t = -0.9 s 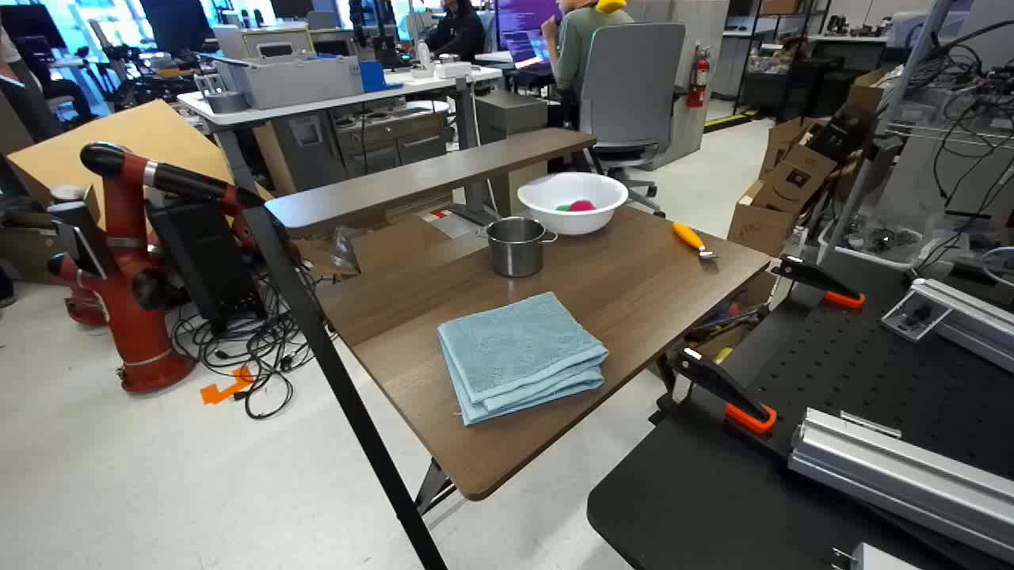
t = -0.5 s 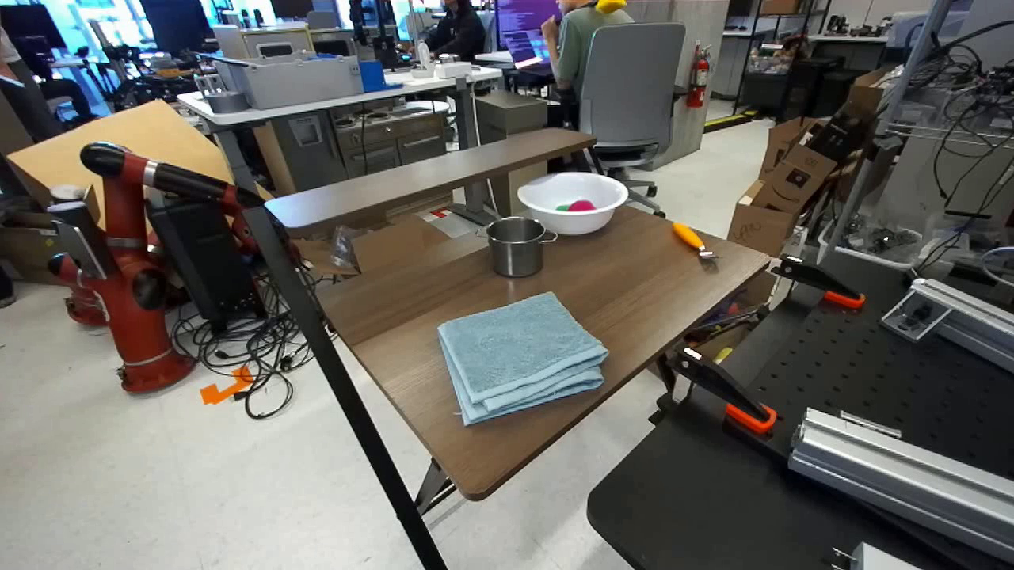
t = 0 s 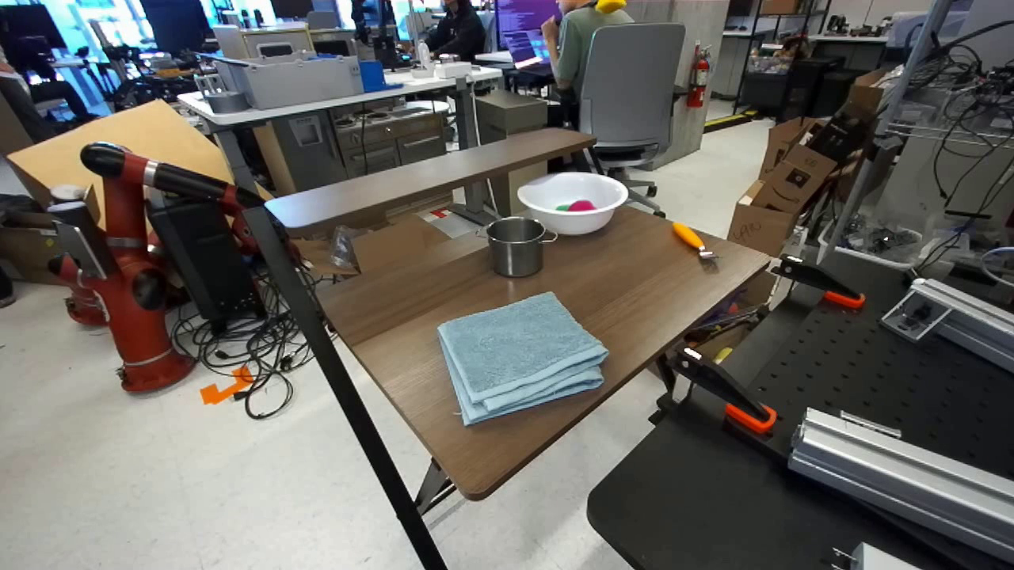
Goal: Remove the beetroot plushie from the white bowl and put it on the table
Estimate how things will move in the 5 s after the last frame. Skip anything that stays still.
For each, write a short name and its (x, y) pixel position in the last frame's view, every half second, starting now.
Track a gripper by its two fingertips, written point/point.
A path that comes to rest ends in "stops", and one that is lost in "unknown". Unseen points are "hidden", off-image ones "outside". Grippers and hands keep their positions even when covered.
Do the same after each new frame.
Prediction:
beetroot plushie: (577, 211) (577, 211) (577, 211) (577, 211) (577, 211) (577, 211) (577, 210) (577, 208) (577, 207) (573, 188) (570, 164)
gripper: outside outside (665, 36)/(617, 29) (634, 100)/(589, 97) (616, 138)/(573, 138) (608, 172)/(565, 172) (604, 193)/(561, 195) (604, 204)/(569, 209) (598, 211)/(587, 213) (581, 184)/(578, 184) (578, 159)/(575, 160)

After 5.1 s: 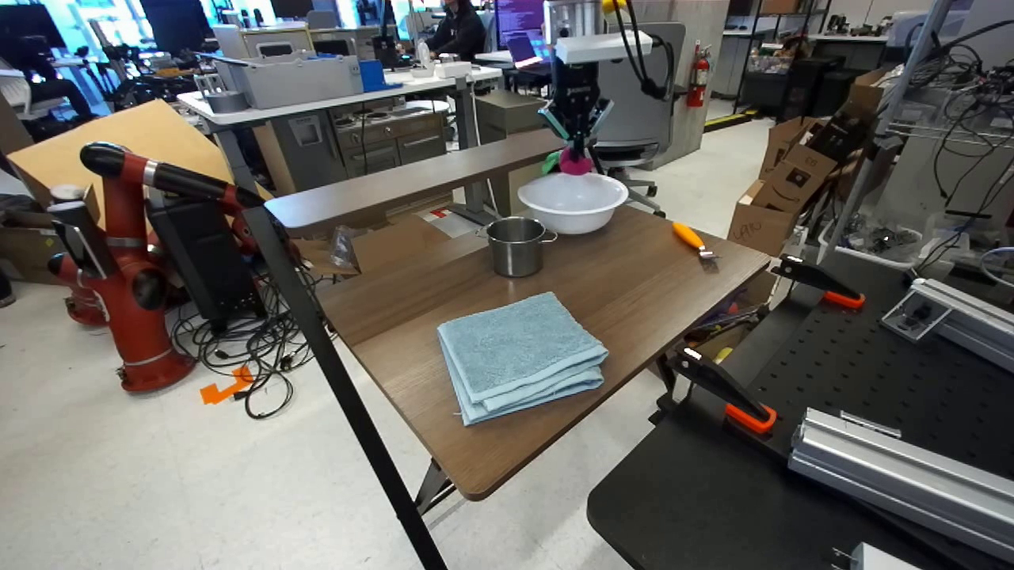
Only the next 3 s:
beetroot plushie: (570, 163) (585, 188) (639, 245) (652, 272) (653, 279) stops
gripper: (580, 160)/(577, 160) (596, 183)/(594, 184) (657, 240)/(655, 242) (677, 271)/(675, 273) (673, 274)/(672, 276) (671, 281)/(669, 285) (676, 268)/(663, 293)

